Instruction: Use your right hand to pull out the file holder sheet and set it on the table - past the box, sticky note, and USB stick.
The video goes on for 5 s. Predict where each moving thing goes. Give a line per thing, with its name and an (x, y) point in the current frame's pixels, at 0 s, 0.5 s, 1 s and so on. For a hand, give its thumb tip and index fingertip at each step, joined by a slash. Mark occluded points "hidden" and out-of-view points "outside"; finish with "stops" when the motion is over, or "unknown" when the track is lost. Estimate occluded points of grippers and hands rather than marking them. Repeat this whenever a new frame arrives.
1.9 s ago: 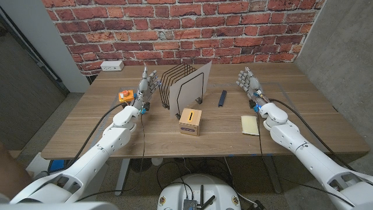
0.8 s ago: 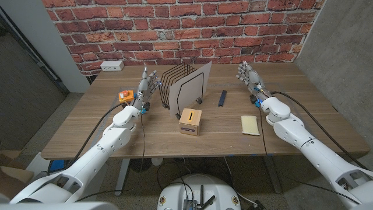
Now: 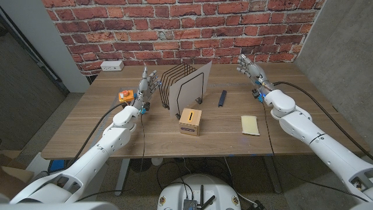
right hand: (242, 55)/(239, 57) (239, 51)/(238, 54) (235, 47)/(235, 47) (230, 47)/(231, 45) (223, 49)/(224, 45) (216, 53)/(216, 46) (210, 58)/(209, 48) (207, 63)/(204, 50) (205, 67)/(200, 53) (205, 71)/(197, 58) (205, 75)/(195, 61)

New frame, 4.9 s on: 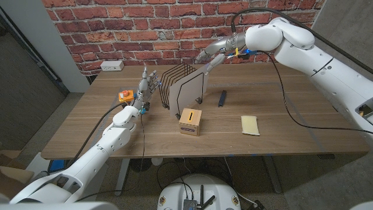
right hand: (205, 74)/(195, 61) (205, 76)/(193, 65) (204, 77)/(192, 68) (203, 78)/(192, 70) (202, 76)/(192, 71) (201, 75)/(192, 71) (201, 75)/(193, 72) (199, 75)/(194, 72) (197, 74)/(195, 72) (196, 72)/(194, 71) (195, 70)/(193, 68)

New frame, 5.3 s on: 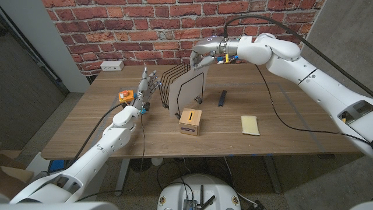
white paper sheet: (189, 87) (189, 85) (188, 83) (187, 81) (187, 79) (187, 76) (189, 74) (191, 71) (192, 69) (193, 66) (194, 62)
right hand: (195, 68)/(193, 67) (195, 66)/(193, 64) (195, 63)/(194, 61) (195, 61)/(194, 59) (196, 58)/(195, 56) (198, 55)/(197, 53) (200, 53)/(199, 51) (202, 51)/(201, 49) (204, 49)/(203, 47) (206, 46)/(205, 44) (208, 42)/(208, 40)

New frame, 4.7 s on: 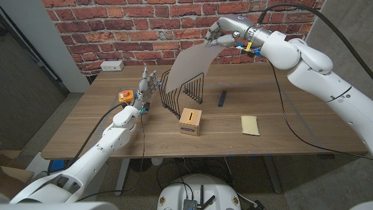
white paper sheet: (193, 64) (195, 60) (201, 57) (207, 53) (213, 52) (218, 51) (224, 52) (228, 56) (232, 59) (235, 63) (236, 66)
right hand: (207, 44)/(206, 43) (209, 40)/(209, 38) (214, 38)/(214, 36) (219, 35)/(219, 34) (225, 34)/(225, 32) (232, 35)/(232, 32) (238, 37)/(238, 35) (243, 41)/(243, 38) (247, 44)/(247, 42) (249, 48)/(250, 46) (250, 53)/(252, 51)

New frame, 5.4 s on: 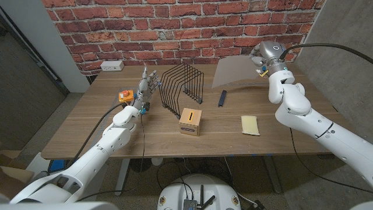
white paper sheet: (237, 69) (236, 72) (234, 75) (233, 80) (232, 83) (232, 86) (233, 90) (233, 92) (232, 92) stops
right hand: (250, 57)/(251, 55) (248, 59)/(249, 57) (247, 63)/(248, 61) (245, 70)/(245, 68) (243, 75)/(244, 73) (243, 80)/(243, 78) (242, 85)/(243, 83) (241, 89)/(241, 87) (239, 90)/(239, 89) (236, 92)/(236, 90) (234, 96)/(235, 93)

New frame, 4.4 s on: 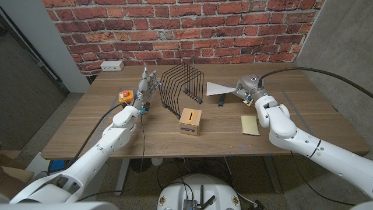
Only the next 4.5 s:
right hand: (236, 92)/(236, 90) (235, 95)/(235, 93) (233, 99)/(234, 96) (235, 101)/(237, 97) (236, 104)/(237, 98) (235, 107)/(236, 94) (234, 105)/(237, 90) (230, 96)/(237, 82) (228, 87)/(237, 76) (229, 79)/(237, 71)

